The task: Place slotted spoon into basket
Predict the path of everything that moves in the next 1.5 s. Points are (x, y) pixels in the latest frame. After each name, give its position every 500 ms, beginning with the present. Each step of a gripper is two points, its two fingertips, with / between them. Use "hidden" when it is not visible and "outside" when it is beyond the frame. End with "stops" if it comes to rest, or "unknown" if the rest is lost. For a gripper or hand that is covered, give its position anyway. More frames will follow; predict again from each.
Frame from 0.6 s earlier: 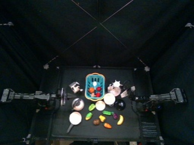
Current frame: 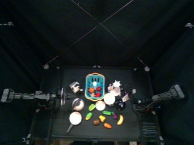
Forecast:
right gripper: (119, 91)/(122, 88) (109, 99)/(113, 97) (104, 97)/(106, 94) (98, 95)/(99, 92)

